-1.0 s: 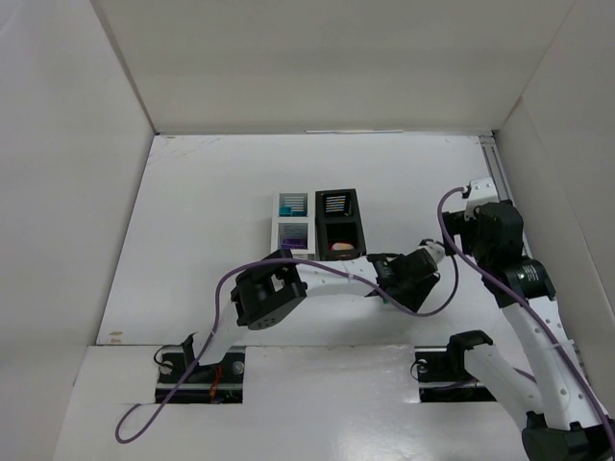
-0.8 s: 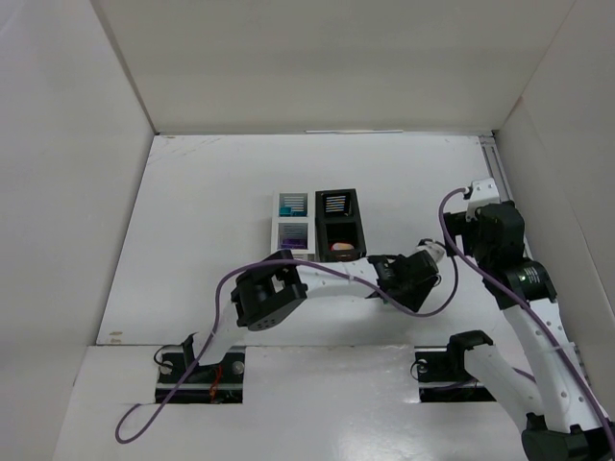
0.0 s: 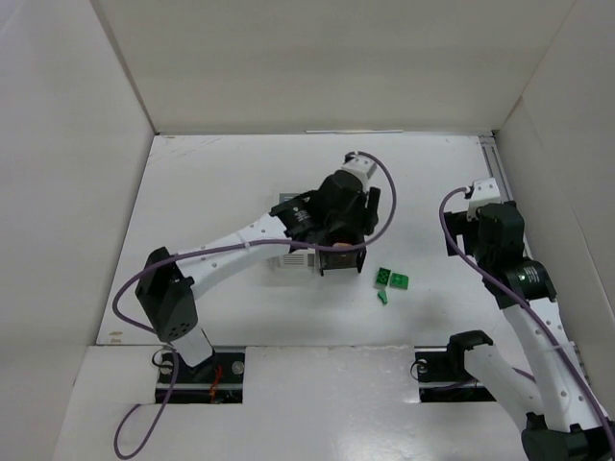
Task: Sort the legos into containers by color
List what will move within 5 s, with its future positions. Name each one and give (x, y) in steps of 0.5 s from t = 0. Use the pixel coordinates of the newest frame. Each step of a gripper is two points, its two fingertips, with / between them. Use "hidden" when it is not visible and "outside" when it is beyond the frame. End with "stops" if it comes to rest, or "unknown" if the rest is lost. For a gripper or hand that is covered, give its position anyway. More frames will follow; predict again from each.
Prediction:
green rectangular lego brick: (399, 280) (399, 280) (399, 280) (399, 280) hidden hidden hidden (343, 214) stops
robot's left gripper: (357, 213)/(376, 220) (330, 202)/(350, 207) (322, 187)/(356, 196) (301, 190)/(336, 201) (265, 222)/(301, 224) (258, 226)/(294, 224) (263, 235)/(298, 232) (307, 262)/(341, 273) (368, 286)/(400, 304) (373, 280)/(404, 292) (369, 279)/(394, 286)
robot's right gripper: (456, 233)/(497, 226) (432, 245)/(465, 231) (399, 274)/(424, 254) (399, 290)/(423, 275) (395, 283)/(405, 275) (393, 257)/(402, 249) (341, 207)/(350, 198) (364, 202)/(391, 183) (442, 216)/(483, 208) (438, 224)/(477, 216) (440, 224)/(479, 216)

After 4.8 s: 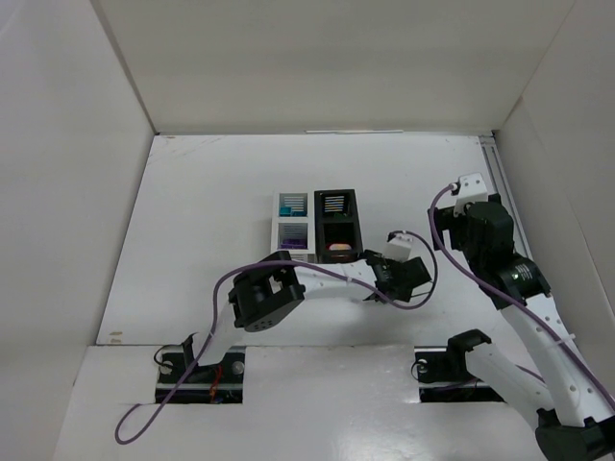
small green lego piece: hidden hidden (382, 297) (382, 297) (382, 297) (382, 297) hidden hidden hidden hidden (333, 213)
robot's left gripper: (369, 280)/(397, 288) (373, 278)/(390, 282) (374, 267)/(384, 270) (353, 193)/(365, 193) (330, 191)/(346, 191) (316, 203)/(345, 204) (285, 227)/(323, 226) (271, 246)/(307, 241) (257, 251)/(292, 244) (248, 253)/(283, 243) (214, 233)/(244, 212)
robot's right gripper: (440, 224)/(479, 216) (440, 224)/(479, 216) (440, 225)/(479, 216) (440, 226)/(478, 216) (437, 227)/(475, 216) (417, 253)/(449, 236) (374, 303)/(391, 286) (383, 294)/(386, 292) (372, 233)/(375, 230) (330, 214)/(353, 193) (417, 198)/(454, 187)

